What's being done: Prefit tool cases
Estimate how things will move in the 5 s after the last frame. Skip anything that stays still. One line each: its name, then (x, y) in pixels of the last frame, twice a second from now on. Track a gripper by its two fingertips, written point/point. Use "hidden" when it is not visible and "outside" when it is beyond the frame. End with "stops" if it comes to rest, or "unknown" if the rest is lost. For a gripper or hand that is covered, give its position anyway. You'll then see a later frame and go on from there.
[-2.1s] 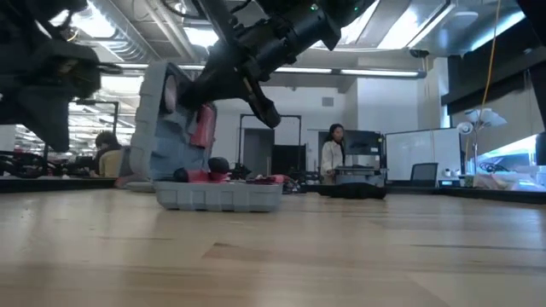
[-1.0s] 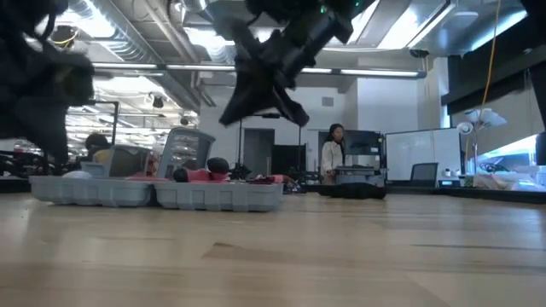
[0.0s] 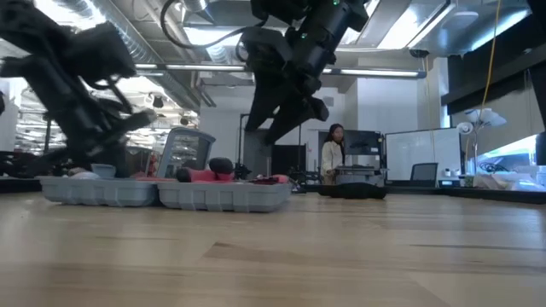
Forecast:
grey plastic tool case: (165, 194) (187, 194) (219, 198) (266, 201) (268, 201) (277, 201) (287, 201) (294, 201) (298, 202) (304, 202) (312, 202)
red and black handled pliers: (206, 171) (215, 171) (268, 172) (317, 172) (322, 174) (320, 169) (276, 154) hidden hidden hidden hidden
hex key set in red holder: (271, 179) (280, 179) (330, 182) (375, 182) (376, 182) (379, 182) (383, 182) (387, 182) (391, 182) (395, 182) (401, 182)
red handled tool: hidden hidden hidden (328, 186) (329, 186) (332, 186) (330, 185) (334, 185) (344, 184) (353, 184) (358, 184)
robot's left gripper: (129, 185)/(129, 185) (154, 194)/(154, 194) (153, 199)/(153, 199) stops
robot's right gripper: (252, 131)/(268, 143) (253, 115)/(269, 128) (291, 146)/(311, 157) (298, 152)/(321, 162) (313, 186)/(335, 189) (325, 181)/(328, 181) (261, 152)/(265, 155) (261, 184)/(267, 187) (247, 162)/(278, 175) (242, 169)/(242, 169) (237, 196)/(237, 196)

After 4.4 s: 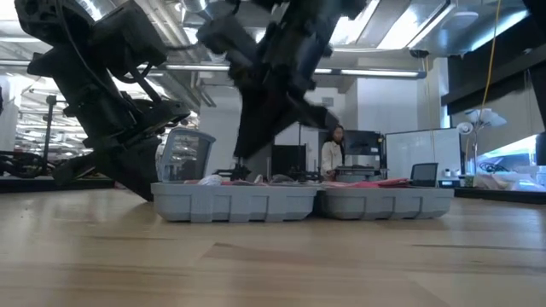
grey plastic tool case: (302, 202) (310, 202) (318, 203) (330, 203) (353, 201) (353, 201) (359, 202) (369, 204) (384, 205) (382, 205) (368, 206)
hex key set in red holder: (394, 182) (400, 182) (405, 182) (413, 182) (430, 182) (430, 182) (438, 183) (450, 184) (465, 184) (465, 183) (459, 183)
red handled tool: (352, 184) (357, 184) (362, 184) (371, 184) (391, 185) (391, 185) (391, 186) (392, 186) (403, 187) (408, 186) (415, 182)
robot's left gripper: (155, 203)/(155, 203) (155, 202)/(155, 202) (155, 202)/(155, 202) (153, 202)/(153, 202) (160, 198)/(160, 198) (160, 198)/(160, 198) (162, 197)/(162, 197) (164, 197)/(164, 197) stops
robot's right gripper: (245, 154)/(246, 154) (235, 205)/(235, 205) (253, 161)/(253, 161) (277, 182)/(277, 182) (345, 146)/(345, 146) (361, 155)/(361, 155) (379, 212)/(379, 212) (362, 151)/(362, 151) (370, 183)/(370, 183) (367, 180)/(367, 180) (348, 155)/(348, 155)

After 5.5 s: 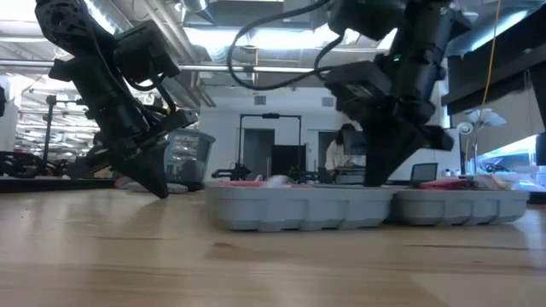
grey plastic tool case: (364, 206) (376, 206) (358, 208) (370, 206) (370, 206) (370, 206) (370, 206) (350, 206) (328, 206) (328, 206) (323, 207)
hex key set in red holder: (452, 183) (452, 182) (398, 171) (378, 181) (377, 182) (377, 182) (375, 182) (354, 182) (341, 181) stops
red handled tool: (413, 186) (422, 185) (413, 185) (422, 184) (422, 184) (422, 184) (422, 184) (403, 185) (387, 184) stops
robot's left gripper: (167, 195)/(167, 195) (168, 194)/(168, 194) (166, 195)/(166, 195) (166, 195)/(166, 195) (165, 196)/(165, 196) (162, 198)/(162, 198) (161, 198)/(161, 198) (161, 199)/(161, 199) (159, 199)/(159, 199) (156, 201)/(156, 201) (152, 203)/(152, 203)
robot's right gripper: (383, 206)/(383, 206) (359, 159)/(359, 159) (369, 209)/(369, 209) (346, 136)/(346, 136) (373, 129)/(382, 137) (370, 166)/(397, 185) (358, 163)/(387, 183) (351, 167)/(372, 184) (331, 153)/(348, 169) (339, 170)/(357, 182) (335, 180)/(353, 192)

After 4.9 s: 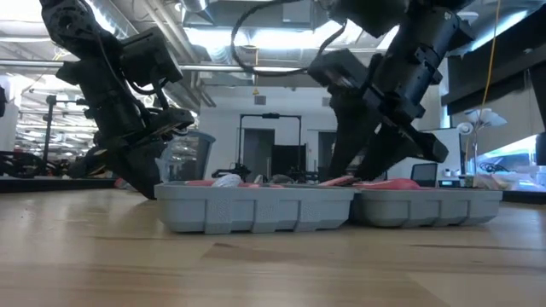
grey plastic tool case: (328, 206) (305, 207) (300, 207) (299, 207) (299, 206) (295, 206) (294, 207) (299, 207) stops
hex key set in red holder: (341, 181) (327, 181) (322, 181) (321, 181) (322, 181) (317, 178) (311, 176) (299, 178) (295, 179) stops
red handled tool: (387, 184) (371, 184) (367, 184) stops
robot's left gripper: (152, 202)/(152, 202) (149, 203)/(149, 203) (100, 204)/(100, 204) (107, 221)/(107, 221) (155, 207)/(155, 207) (155, 207)/(155, 207) (156, 206)/(156, 206) (157, 205)/(157, 205) (157, 206)/(157, 206) (151, 209)/(151, 209) (151, 209)/(151, 209)
robot's right gripper: (335, 176)/(354, 188) (327, 176)/(346, 189) (317, 168)/(336, 183) (321, 169)/(341, 184) (317, 164)/(336, 181) (310, 158)/(330, 176) (300, 147)/(319, 167) (286, 153)/(305, 173) (306, 152)/(325, 167) (292, 179)/(314, 193) (287, 177)/(290, 179)

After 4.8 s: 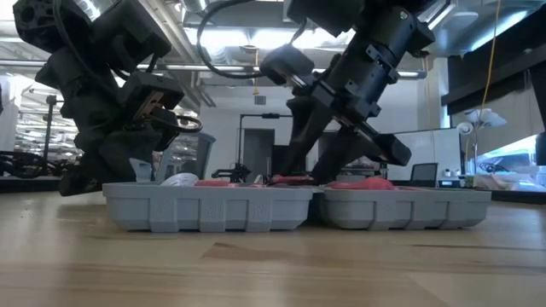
grey plastic tool case: (297, 206) (305, 202) (318, 202) (336, 211) (336, 211) (346, 211) (342, 208) (274, 201) (219, 198) (209, 198) (211, 198)
hex key set in red holder: (292, 180) (289, 179) (287, 179) (290, 180) (292, 180) (298, 181) (298, 181) (256, 180) (213, 180) (203, 180) (206, 180)
red handled tool: (363, 184) (370, 184) (381, 184) (396, 185) (396, 185) (404, 185) (398, 185) (325, 183) (268, 182) (260, 182) (262, 182)
robot's left gripper: (151, 209)/(151, 209) (151, 209)/(151, 209) (152, 173)/(152, 173) (156, 146)/(156, 146) (221, 164)/(221, 164) (253, 168)/(253, 168) (246, 197)/(246, 197) (205, 213)/(205, 213) (201, 171)/(201, 171) (184, 167)/(184, 167) (186, 167)/(186, 167)
robot's right gripper: (290, 178)/(309, 190) (277, 168)/(278, 168) (288, 173)/(288, 173) (296, 177)/(296, 177) (296, 162)/(296, 162) (322, 162)/(322, 162) (323, 179)/(323, 179) (308, 167)/(308, 167) (263, 140)/(263, 140) (240, 162)/(240, 162) (243, 166)/(243, 166)

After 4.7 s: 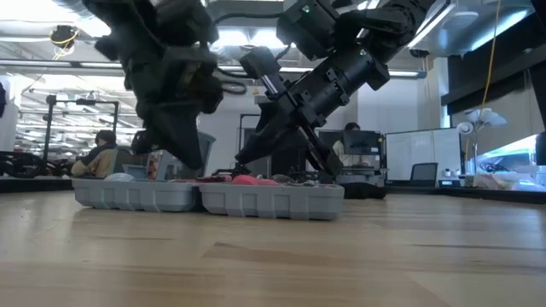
grey plastic tool case: (209, 198) (212, 198) (216, 198) (219, 199) (221, 199) (223, 199) (221, 200) (219, 200) (224, 200) (243, 201) (260, 201)
hex key set in red holder: (203, 180) (208, 180) (213, 179) (218, 179) (219, 178) (220, 177) (205, 170) (212, 175) (219, 178) hidden hidden
red handled tool: (260, 182) (263, 182) (266, 182) (269, 182) (271, 182) (273, 182) (272, 182) (270, 182) (275, 182) (291, 182) (305, 183)
robot's left gripper: (198, 166)/(198, 166) (187, 167)/(187, 167) (196, 184)/(196, 184) (198, 186)/(198, 186) (197, 189)/(197, 189) (199, 189)/(199, 189) (200, 180)/(200, 180) (196, 163)/(196, 163) (196, 178)/(196, 178) (208, 193)/(208, 193) (235, 184)/(235, 184)
robot's right gripper: (241, 162)/(241, 162) (239, 170)/(239, 170) (237, 177)/(237, 177) (251, 170)/(251, 170) (247, 182)/(247, 182) (247, 183)/(247, 183) (218, 158)/(218, 158) (191, 127)/(191, 127) (214, 145)/(214, 145) (224, 177)/(224, 177) (237, 191)/(237, 191)

